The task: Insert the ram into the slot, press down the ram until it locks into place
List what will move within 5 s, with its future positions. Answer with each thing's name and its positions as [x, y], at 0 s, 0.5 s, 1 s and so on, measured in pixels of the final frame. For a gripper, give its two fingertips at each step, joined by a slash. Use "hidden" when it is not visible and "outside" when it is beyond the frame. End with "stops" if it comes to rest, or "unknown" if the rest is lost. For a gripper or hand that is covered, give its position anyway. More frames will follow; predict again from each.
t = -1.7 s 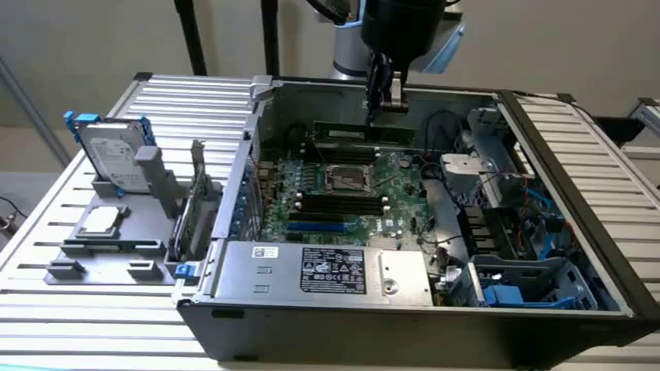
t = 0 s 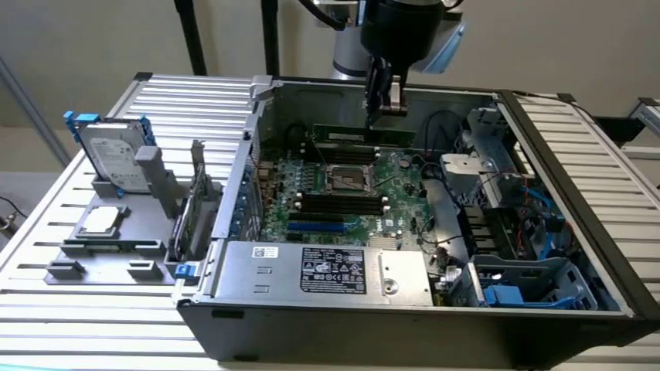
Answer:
green RAM stick: [363, 137] [360, 142] [356, 147] [353, 153] [350, 157] [350, 162] [349, 166] [348, 171] [348, 175] [347, 180] [346, 184]
black robot gripper: [367, 131]/[368, 127] [363, 136]/[364, 132] [360, 142]/[361, 138] [356, 147]/[357, 143] [354, 152]/[355, 148] [353, 157]/[354, 153] [353, 162]/[354, 158] [352, 167]/[353, 163] [352, 172]/[353, 168] [351, 177]/[352, 172] [350, 181]/[351, 177]

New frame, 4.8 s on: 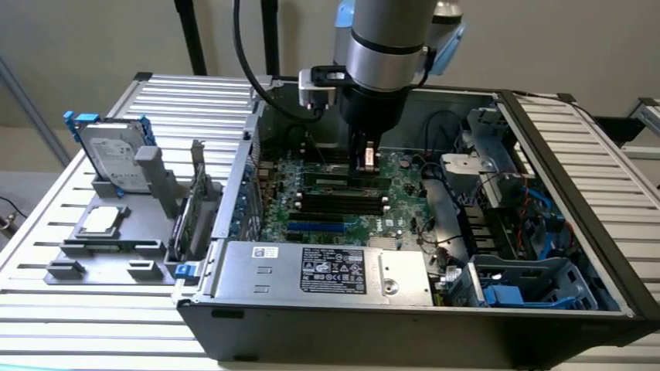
green RAM stick: [346, 182] [346, 187] [346, 191] [345, 195] stops
black robot gripper: [351, 179]/[352, 175] [350, 184]/[351, 180] [350, 188]/[351, 184] [349, 192]/[350, 188] stops

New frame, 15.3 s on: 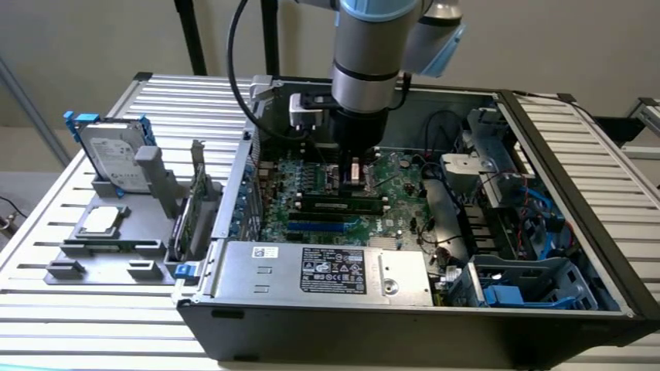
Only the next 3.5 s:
black robot gripper: [341, 193]/[342, 189] [341, 195]/[342, 191] [340, 197]/[341, 192] [340, 199]/[341, 194] [340, 194]/[342, 190] [341, 188]/[342, 184] [341, 182]/[342, 178] [341, 176]/[342, 171]

